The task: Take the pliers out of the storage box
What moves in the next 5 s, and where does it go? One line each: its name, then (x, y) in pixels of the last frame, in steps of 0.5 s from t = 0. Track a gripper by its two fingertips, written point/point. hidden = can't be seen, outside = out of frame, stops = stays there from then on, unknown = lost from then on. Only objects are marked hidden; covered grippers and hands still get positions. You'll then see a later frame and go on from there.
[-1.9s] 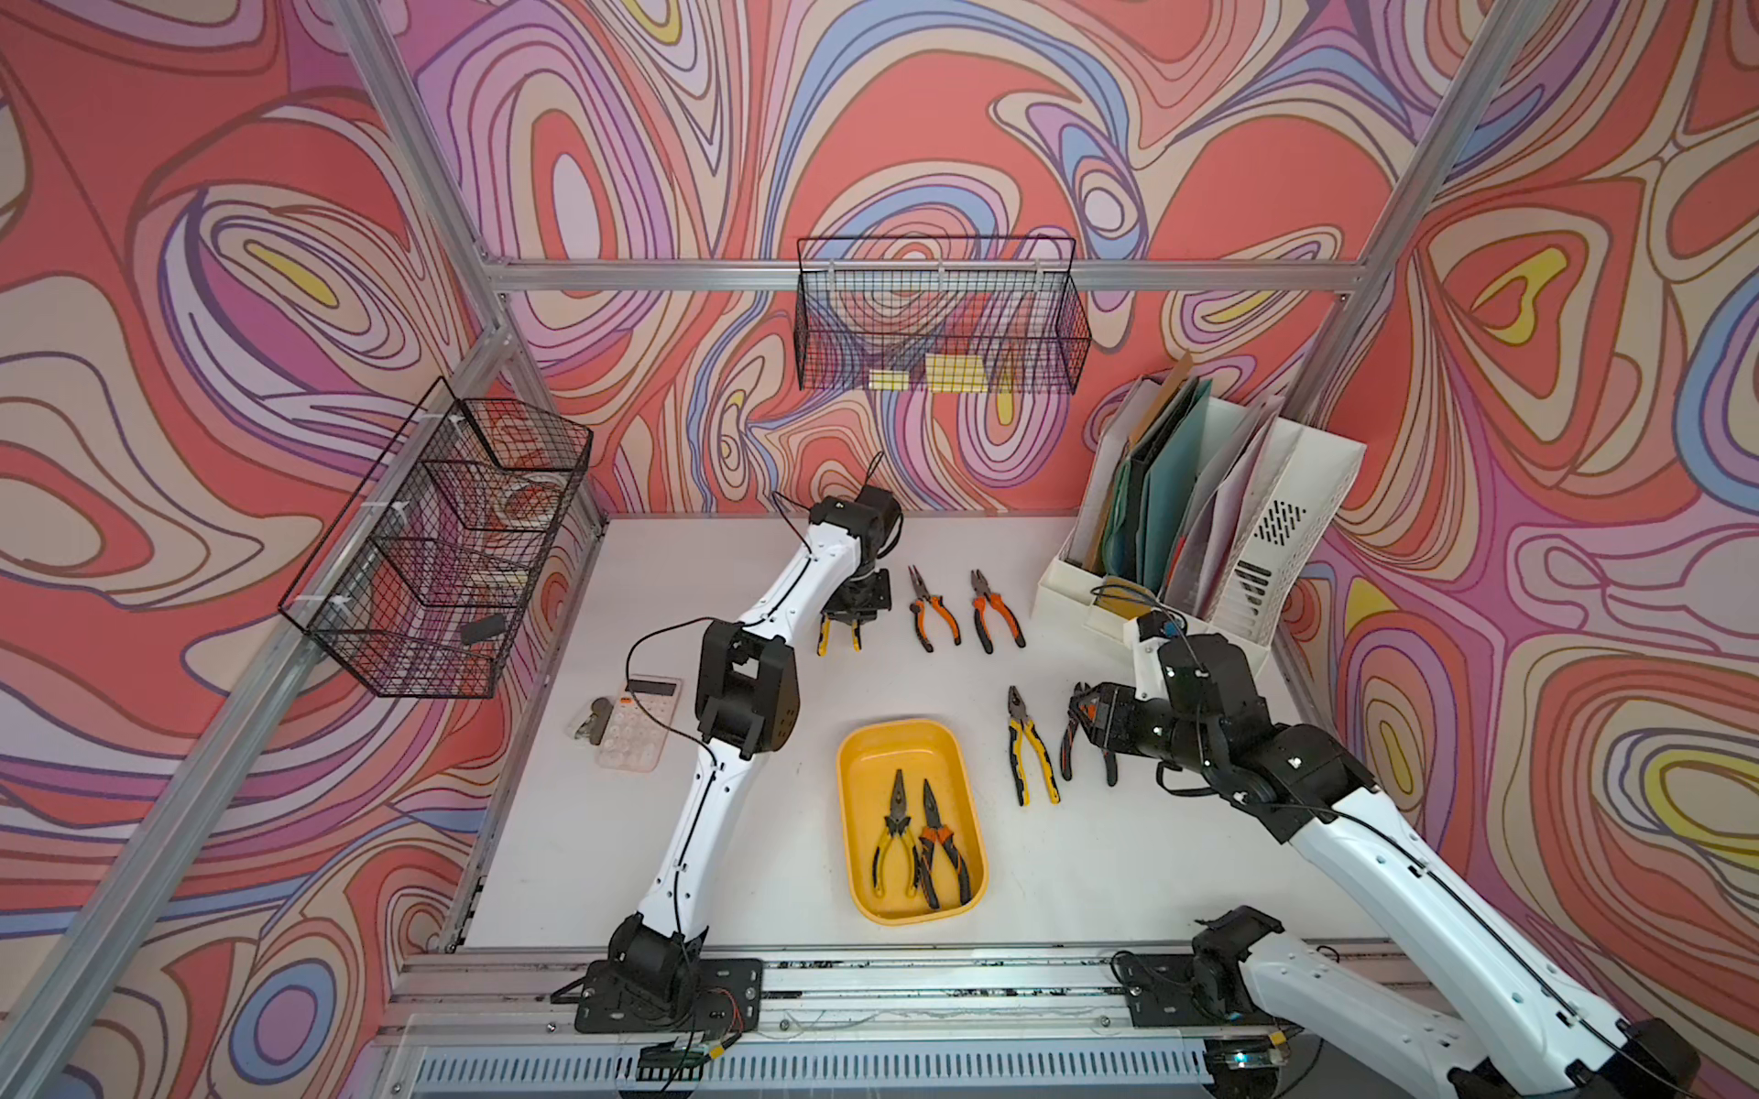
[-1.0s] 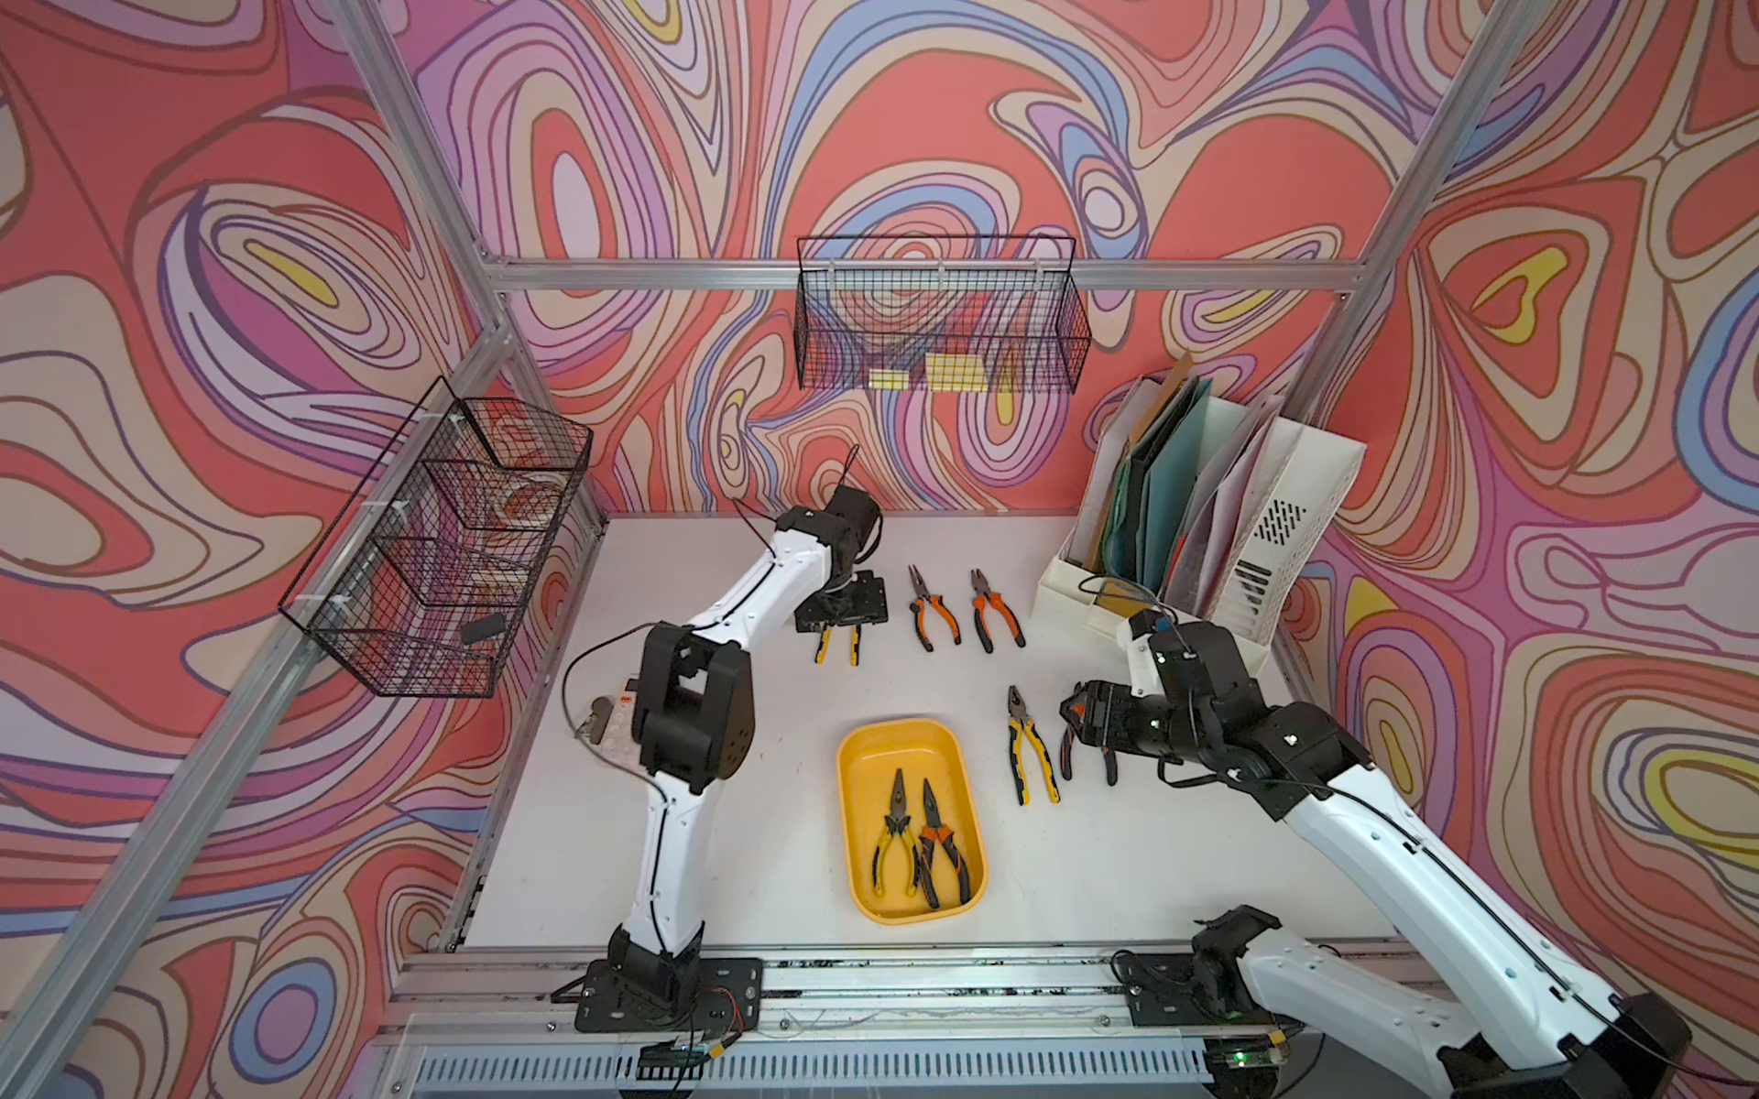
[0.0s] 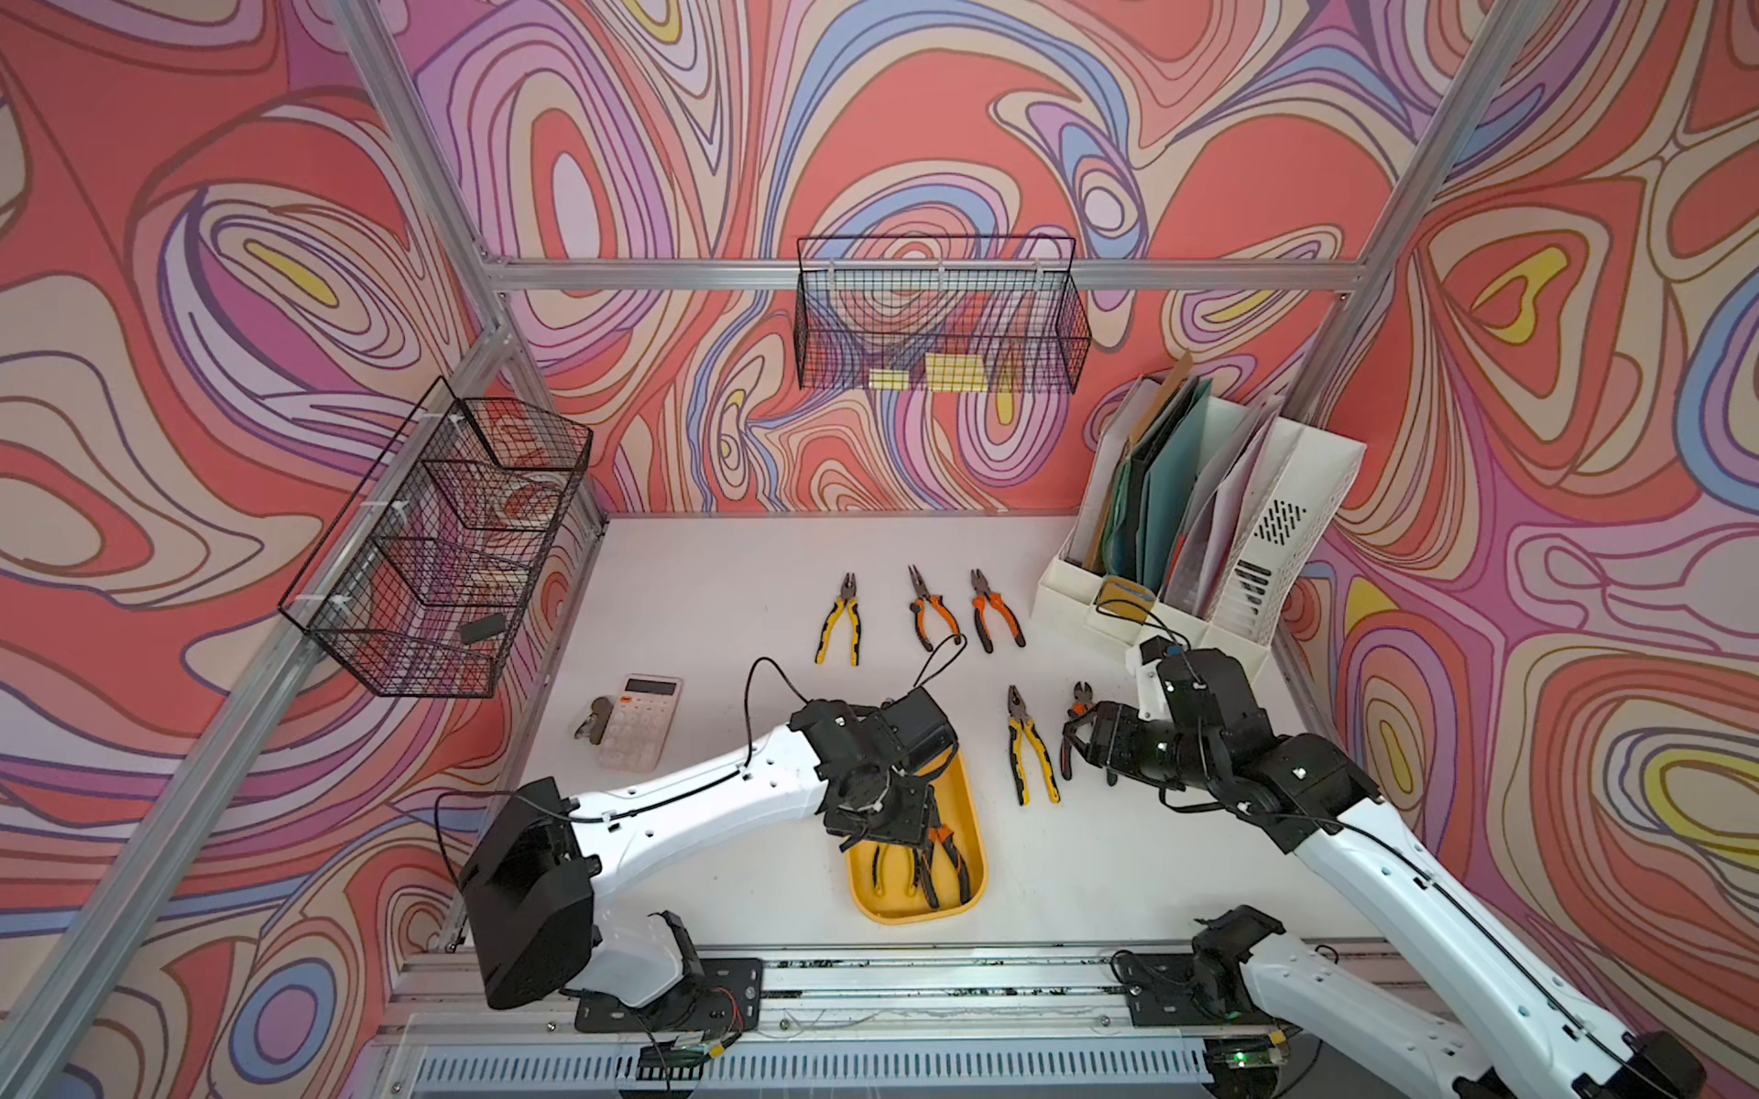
small yellow-black needle-nose pliers: (896, 830) (896, 830) (896, 830) (890, 832) (883, 835) (887, 828) (875, 755) (806, 629) (777, 575) (775, 594) (773, 606)
robot's left gripper: (867, 824)/(919, 831) (868, 858)/(913, 865) (875, 863)/(912, 868) (878, 868)/(889, 869) (879, 865)/(887, 866) (887, 850)/(896, 851) (885, 762)/(894, 762) (789, 635)/(798, 635) (757, 578)/(765, 578) (758, 613)/(765, 613) (756, 624)/(763, 624)

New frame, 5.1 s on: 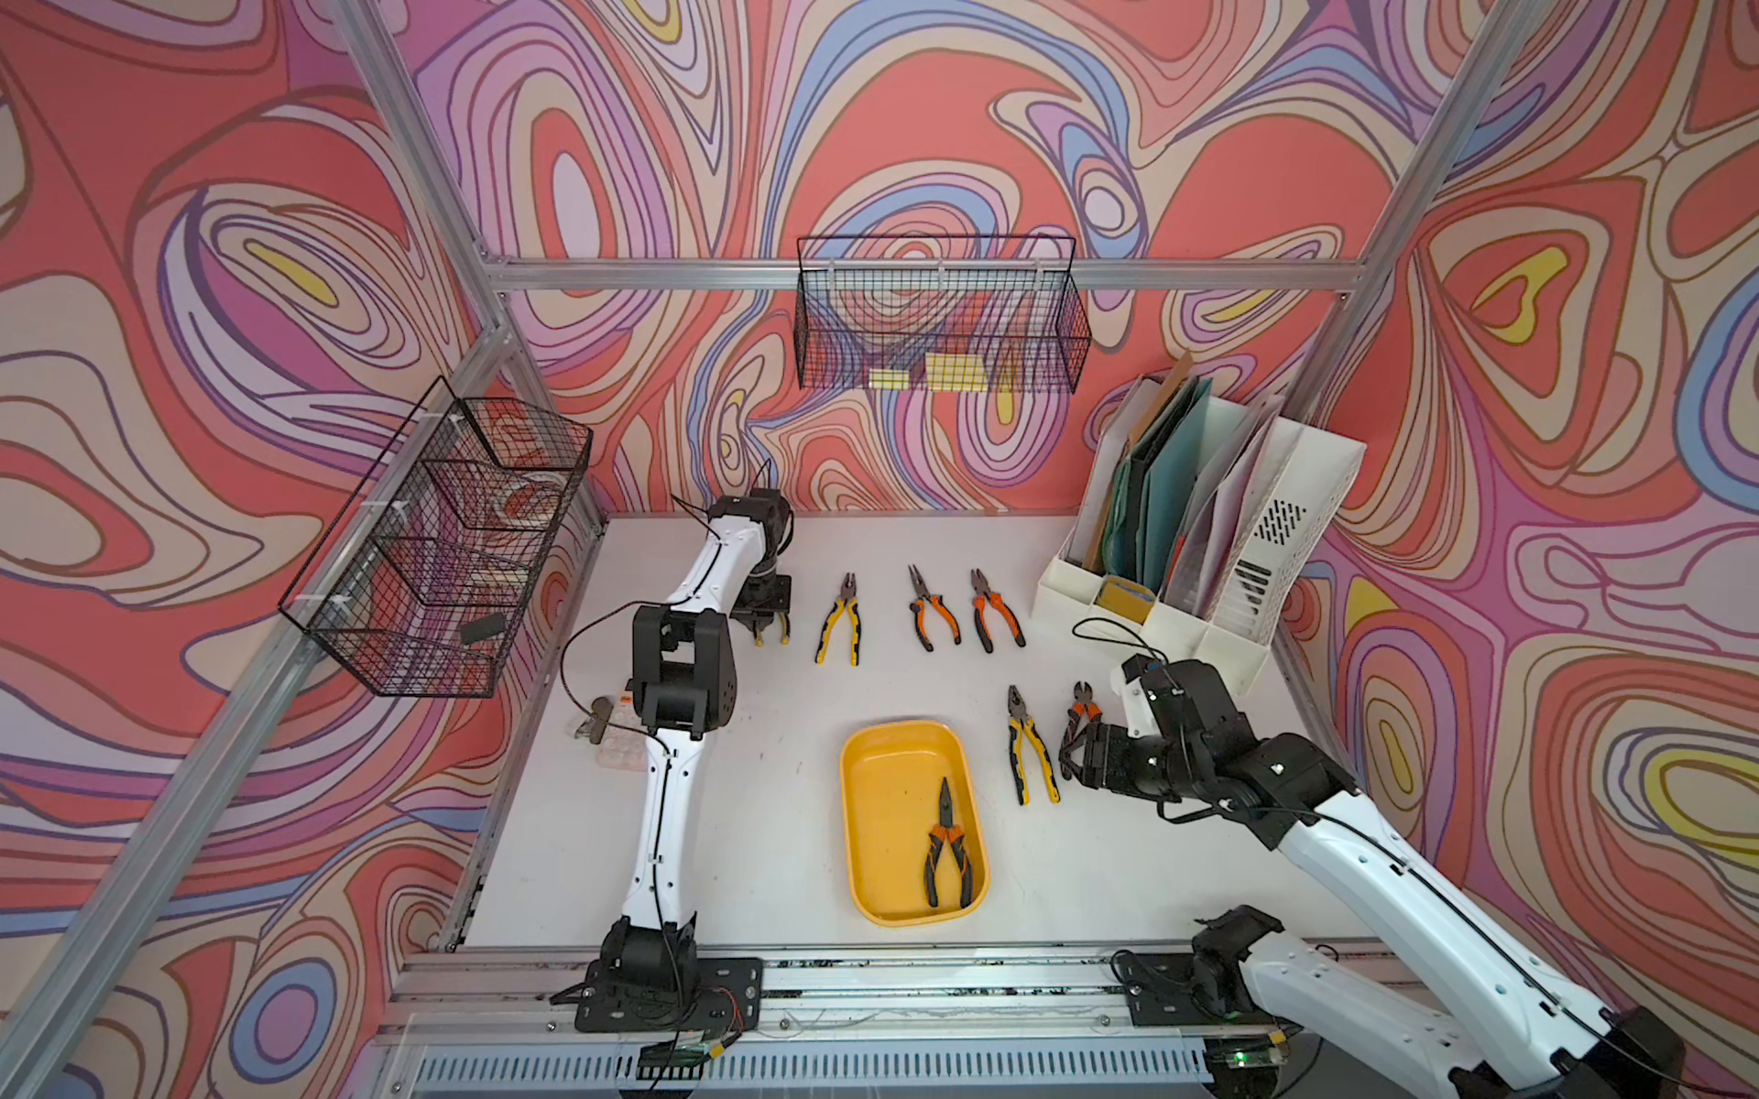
orange-black long-nose pliers: (945, 846) (945, 846) (945, 846) (945, 846) (945, 846) (945, 846) (945, 846) (944, 846) (920, 808) (877, 736) (797, 765)
robot's left gripper: (755, 627)/(762, 627) (740, 622)/(769, 622) (709, 582)/(770, 570) (780, 733)/(840, 735) (851, 841)/(909, 853) (900, 854)/(949, 871) (909, 875)/(951, 891) (927, 878)/(935, 880) (920, 860)/(930, 863) (868, 758)/(880, 760) (754, 789)/(765, 789)
robot's right gripper: (1061, 756)/(1098, 765) (1063, 748)/(1102, 756) (1047, 755)/(1090, 763) (1039, 763)/(1077, 772) (1052, 766)/(1089, 779) (1078, 775)/(1114, 788) stops

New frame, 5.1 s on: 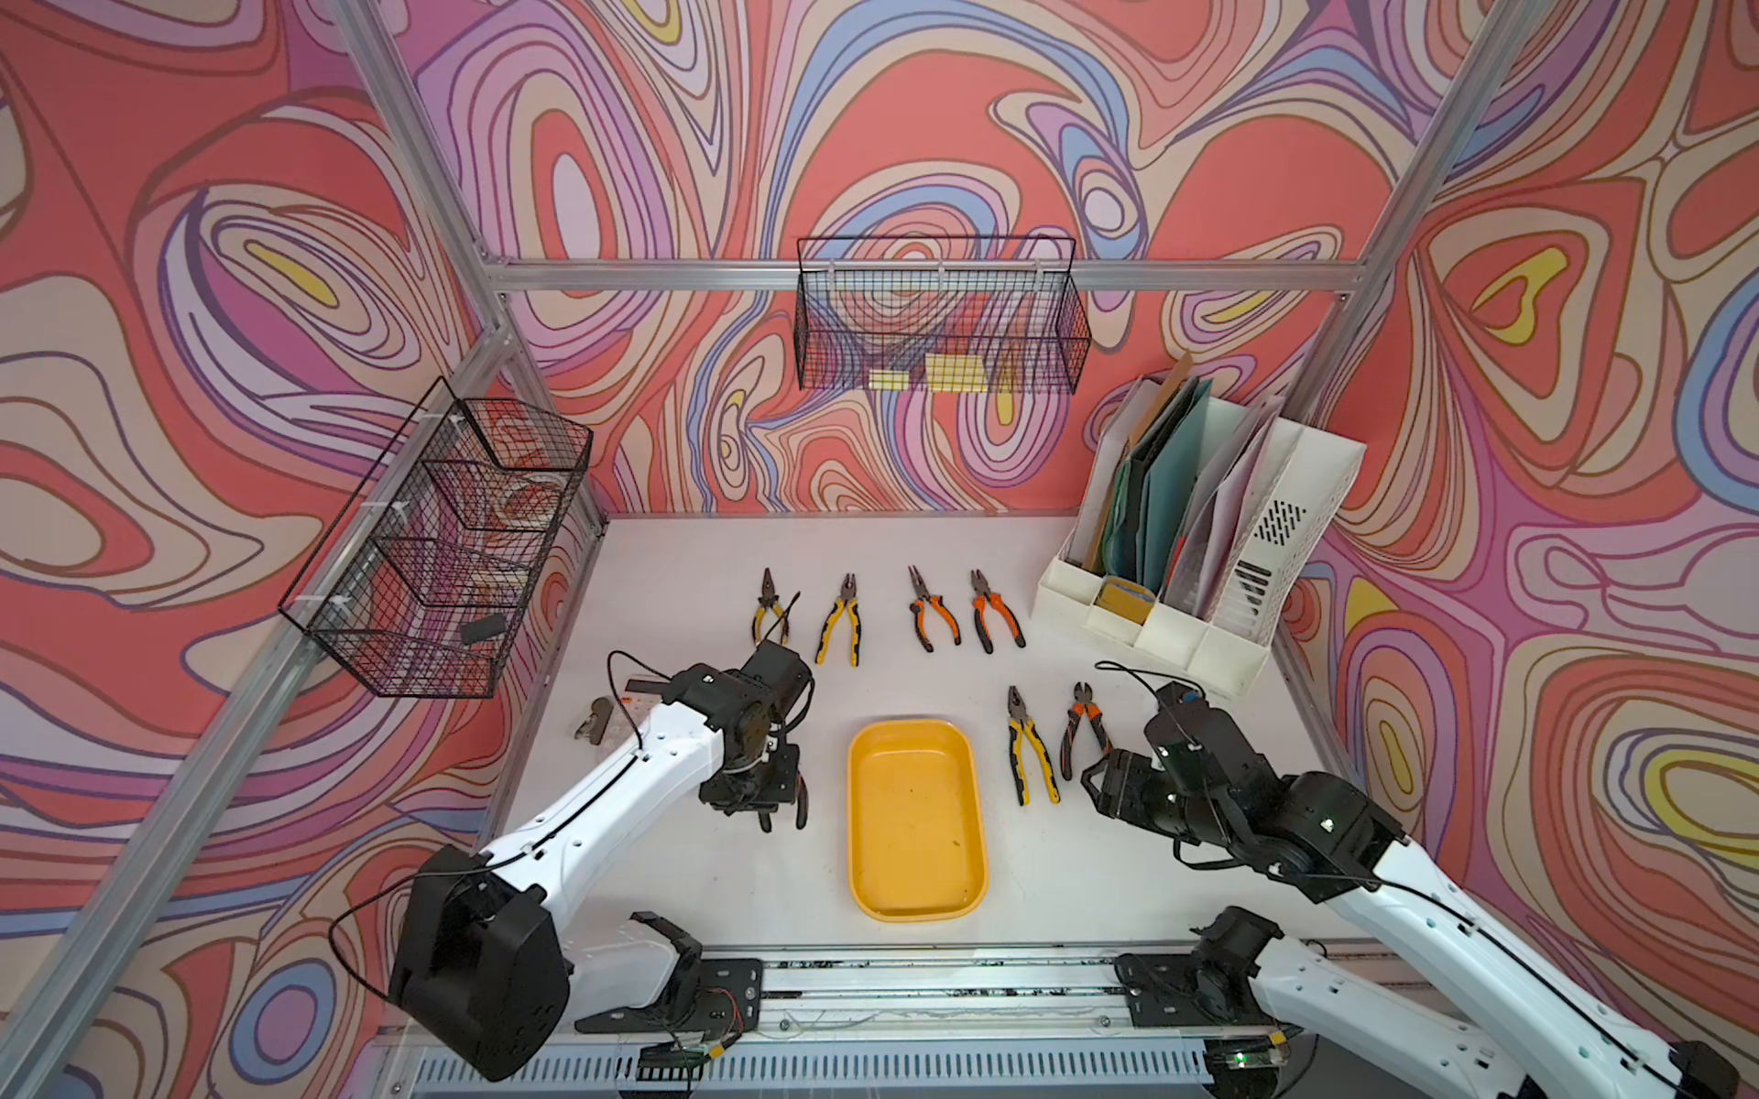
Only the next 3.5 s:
robot's left gripper: (760, 802)/(771, 802) (778, 825)/(789, 825) (766, 800)/(800, 801) (737, 727)/(811, 721) (677, 643)/(762, 650) (683, 639)/(761, 645) (673, 663)/(743, 663) (662, 670)/(730, 665)
robot's right gripper: (1084, 777)/(1123, 791) (1085, 775)/(1124, 789) (1082, 774)/(1131, 791) (1097, 737)/(1161, 752) (1110, 641)/(1196, 626) (1115, 641)/(1187, 642) stops

